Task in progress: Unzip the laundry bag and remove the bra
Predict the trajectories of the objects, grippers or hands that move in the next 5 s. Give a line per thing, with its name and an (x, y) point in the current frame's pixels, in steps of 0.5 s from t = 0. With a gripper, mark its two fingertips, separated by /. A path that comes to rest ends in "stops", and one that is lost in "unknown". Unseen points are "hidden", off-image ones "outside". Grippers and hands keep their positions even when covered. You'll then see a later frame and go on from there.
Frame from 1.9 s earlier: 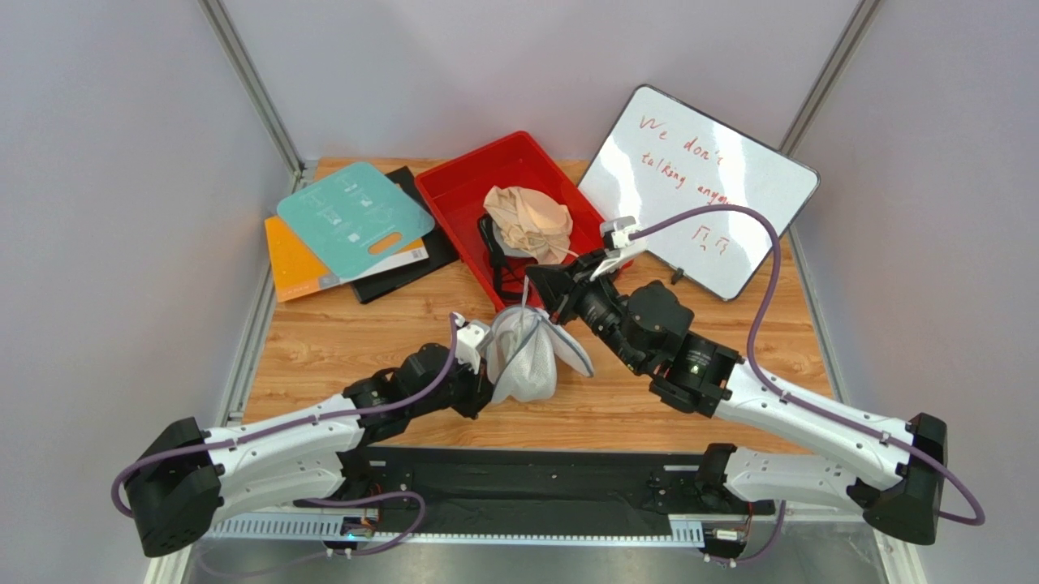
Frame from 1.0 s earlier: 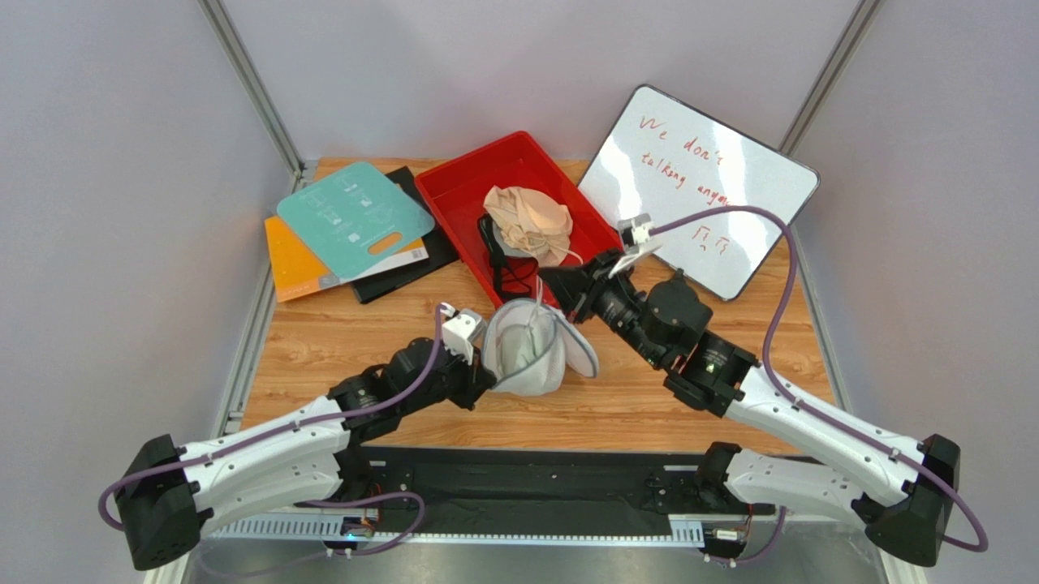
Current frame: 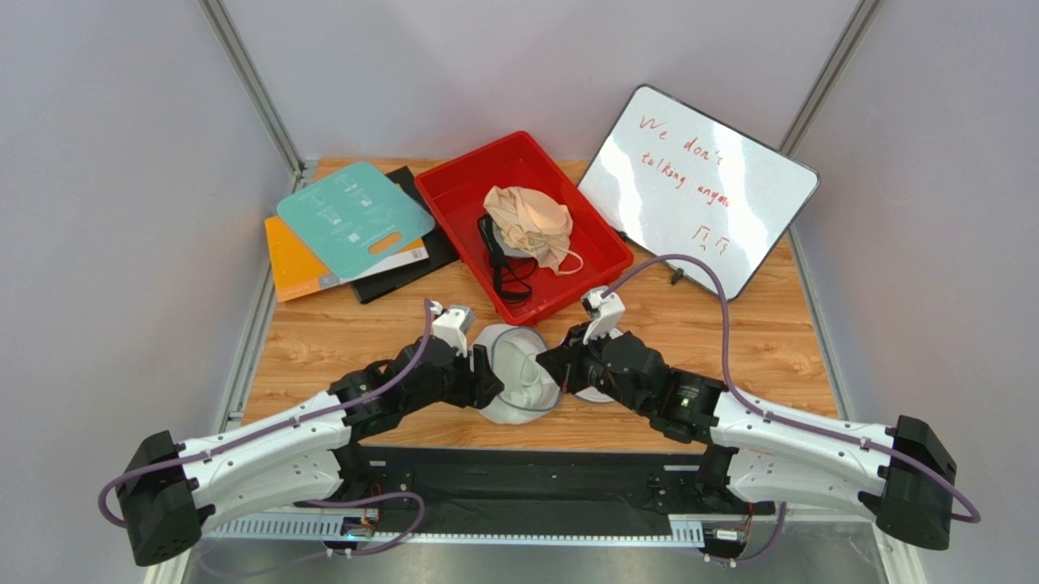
white mesh laundry bag: (547, 371) (552, 371) (557, 371) (557, 371) (555, 373) (540, 373) (540, 374) (562, 395) (565, 399) stops
pale green bra: (519, 373) (516, 373) (518, 376) (518, 376) (518, 376) (513, 378) (522, 368) (538, 369) (566, 364) (610, 304) (574, 235)
robot's left gripper: (480, 378)/(502, 384) (496, 383)/(496, 383) (502, 392)/(502, 392) (502, 394)/(502, 394) (503, 394)/(503, 394) (502, 399)/(502, 399) (495, 397)/(495, 397) (479, 403)/(479, 403) (474, 401)/(474, 401) (483, 395)/(483, 395) (490, 389)/(490, 389)
robot's right gripper: (539, 357)/(539, 357) (537, 378)/(537, 378) (535, 397)/(538, 396) (532, 399)/(547, 398) (532, 400)/(536, 399) (523, 377)/(523, 377) (556, 354)/(556, 354) (588, 344)/(588, 344) (611, 326)/(611, 326) (634, 245)/(634, 245) (597, 178)/(597, 178)

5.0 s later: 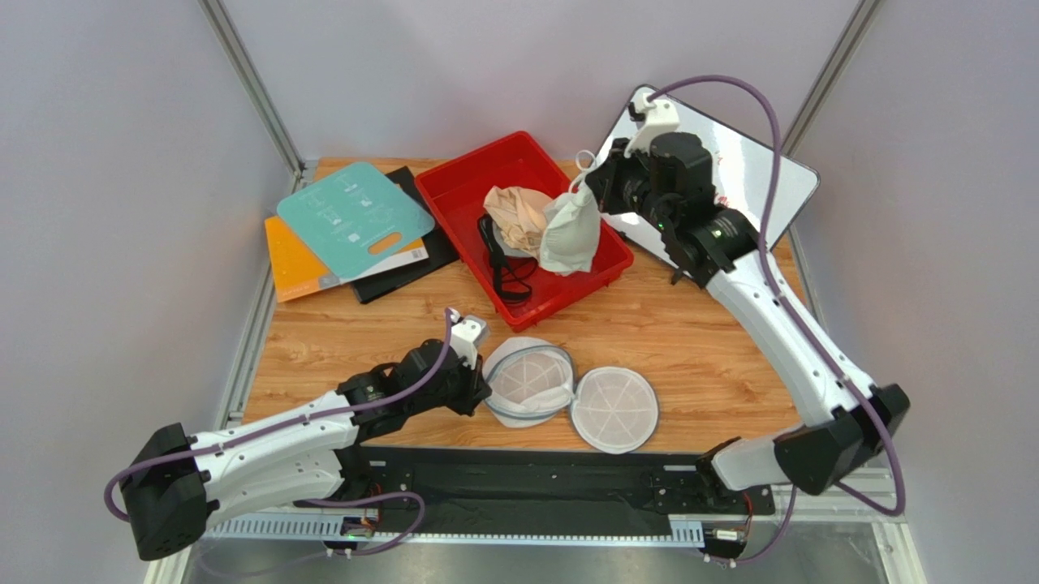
white mesh laundry bag: (571, 396) (575, 396) (575, 396) (575, 396) (573, 396) (573, 396) (573, 396) (572, 395) (568, 387) (574, 364) (578, 346)
pale green bra: (570, 229) (568, 236) (555, 258) (550, 269) stops
robot's left gripper: (490, 389)/(490, 389) (494, 389)/(494, 389) (494, 390)/(494, 390) (494, 388)/(494, 388) (493, 387)/(493, 387) (493, 387)/(493, 387) (493, 388)/(493, 388) (493, 389)/(493, 389) (494, 391)/(494, 391) (508, 386)/(508, 386) (522, 376)/(522, 376)
robot's right gripper: (593, 177)/(593, 177) (575, 195)/(575, 195) (499, 229)/(539, 220) (529, 231)/(573, 222) (635, 340)/(679, 353) (650, 364)/(681, 384) (653, 399)/(675, 413) (651, 410)/(659, 414) (647, 388)/(647, 388) (651, 337)/(651, 337) (649, 301)/(649, 301)

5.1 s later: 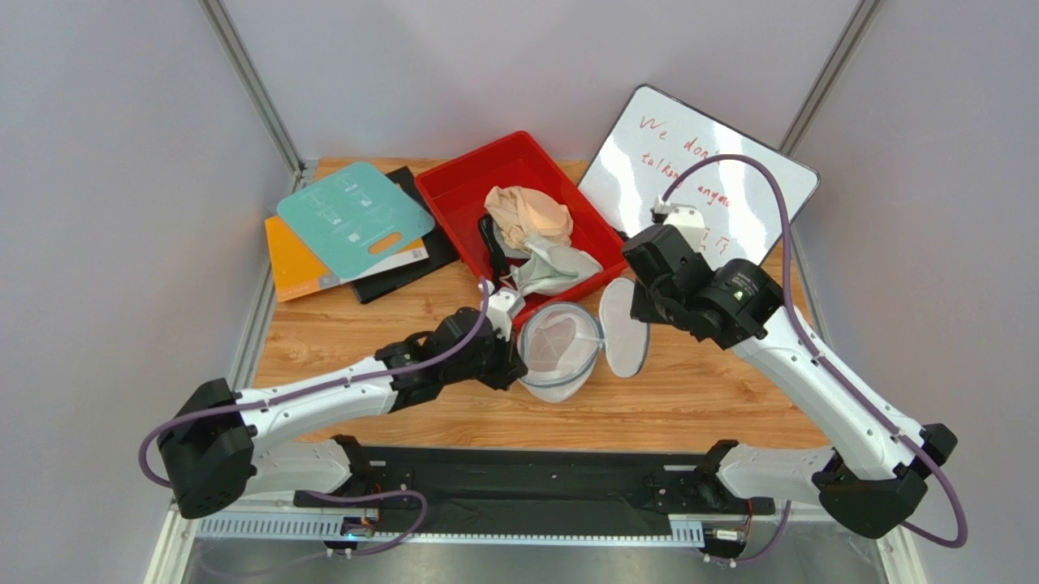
robot's left gripper: (527, 369)/(527, 369) (512, 342)/(543, 358) (578, 343)/(603, 354) (580, 362)/(603, 369) (589, 347)/(610, 359) (518, 347)/(550, 357) (515, 373)/(542, 382) (522, 376)/(547, 387) (516, 373)/(544, 385) (472, 339)/(506, 346) (362, 299)/(395, 284)
robot's right gripper: (644, 300)/(644, 300) (636, 308)/(636, 308) (623, 314)/(623, 314) (627, 312)/(627, 312) (632, 309)/(632, 309) (626, 306)/(626, 306) (596, 312)/(596, 312) (551, 325)/(555, 324) (524, 335)/(559, 326) (561, 311)/(602, 307) (662, 285)/(698, 299)

